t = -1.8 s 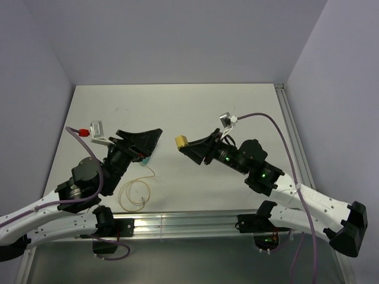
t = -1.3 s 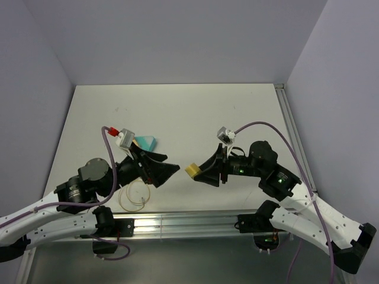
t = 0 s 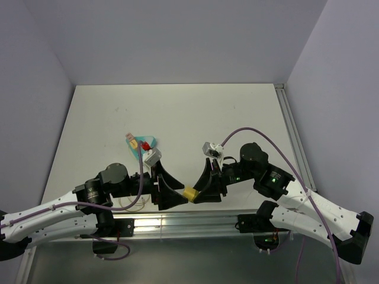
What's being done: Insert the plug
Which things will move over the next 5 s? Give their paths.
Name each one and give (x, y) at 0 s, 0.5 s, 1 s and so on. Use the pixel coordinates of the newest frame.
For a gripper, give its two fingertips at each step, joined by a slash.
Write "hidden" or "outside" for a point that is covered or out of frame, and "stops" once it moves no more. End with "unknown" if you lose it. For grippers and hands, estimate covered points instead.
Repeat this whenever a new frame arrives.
yellow plug: (190, 194) (190, 195) (189, 196) (186, 191) (182, 180) (184, 177) (188, 179) (195, 176) (197, 176) (197, 179) (195, 180)
robot's left gripper: (184, 186)/(188, 199) (185, 189)/(189, 202) (186, 192)/(188, 200) (183, 188)/(185, 193) (178, 178)/(181, 182) (180, 176)/(182, 179) (171, 176)/(179, 178) (176, 184)/(181, 173) (190, 180)/(191, 165) (198, 182)/(199, 169) (198, 182)/(199, 176)
robot's right gripper: (193, 200)/(191, 191) (193, 200)/(191, 191) (192, 201)/(190, 192) (190, 197)/(189, 186) (186, 183)/(188, 171) (183, 179)/(184, 172) (189, 183)/(191, 174) (197, 180)/(199, 169) (196, 181)/(197, 169) (196, 183)/(197, 171) (195, 184)/(196, 172)

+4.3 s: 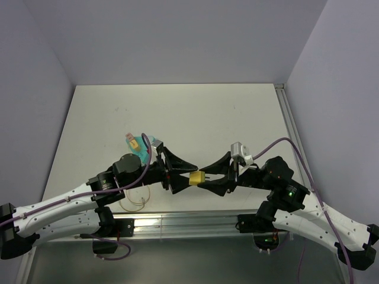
yellow plug: (197, 178) (196, 179) (195, 180) (188, 178) (170, 167) (159, 153) hidden (155, 142) (153, 148) (151, 150) (150, 150)
robot's left gripper: (196, 181)/(198, 168) (198, 182)/(199, 171) (198, 182)/(198, 177) (190, 178)/(191, 176) (169, 169)/(172, 169) (158, 148)/(163, 147) (154, 136)/(159, 134) (152, 140)/(157, 137) (150, 147)/(155, 145) stops
robot's right gripper: (197, 183)/(198, 171) (195, 184)/(196, 172) (195, 185)/(195, 172) (194, 187)/(198, 164) (191, 152)/(206, 142) (185, 131)/(201, 130) (173, 116)/(184, 119) (160, 122)/(169, 126) (149, 134)/(158, 137) (146, 136)/(155, 139) (146, 137)/(155, 140)

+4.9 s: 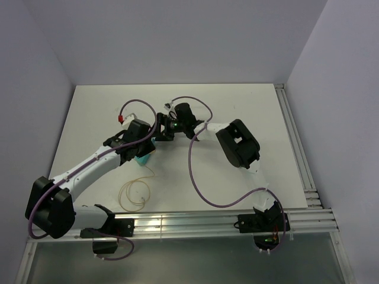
yellow plug: (150, 150) (149, 149) (148, 149) hidden hidden hidden (141, 157) (141, 157) (142, 157) (142, 158) (143, 155)
robot's left gripper: (148, 149)/(153, 147) (146, 147)/(151, 145) (146, 148)/(151, 145) (146, 151)/(151, 148) (143, 155)/(148, 152) (138, 158)/(143, 155) (138, 158)/(142, 155) (140, 157)/(144, 154) (139, 157)/(144, 155) (139, 159)/(144, 156) (142, 155)/(146, 152)
robot's right gripper: (146, 137)/(155, 140) (146, 140)/(154, 143) (148, 141)/(152, 143) (152, 143)/(157, 145) (154, 143)/(158, 145) (154, 143)/(158, 145) (154, 143)/(158, 145) (154, 143)/(158, 145) (154, 143)/(158, 145) (154, 144)/(158, 146) (155, 141)/(159, 143)

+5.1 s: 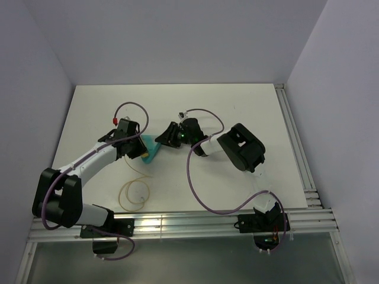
yellow plug: (144, 154) (144, 153) (144, 152) (143, 155) hidden (161, 130) stops
teal triangular power strip: (148, 147) (148, 146) (147, 146) (147, 150) (149, 144) (161, 133) (169, 130) stops
thin yellow cable: (134, 189) (134, 189) (134, 189) (132, 190) (134, 189) (138, 172) (142, 160) (142, 160) (143, 157) (144, 154) (144, 154)
robot's left gripper: (142, 154)/(147, 151) (143, 152)/(147, 150) (143, 153)/(147, 151) (132, 160)/(150, 151) (143, 144)/(159, 138) (145, 144)/(159, 143) (144, 146)/(157, 146) (142, 150)/(155, 150) (154, 167)/(155, 168) (153, 169)/(147, 172) (153, 169)/(148, 172)
robot's right gripper: (156, 141)/(160, 143) (155, 139)/(159, 141) (155, 139)/(160, 141) (154, 142)/(158, 144) (155, 141)/(159, 143) (173, 126)/(177, 130) (175, 125)/(184, 133) (180, 126)/(192, 134) (196, 166)/(204, 171) (190, 165)/(195, 164) (226, 164)/(224, 154)

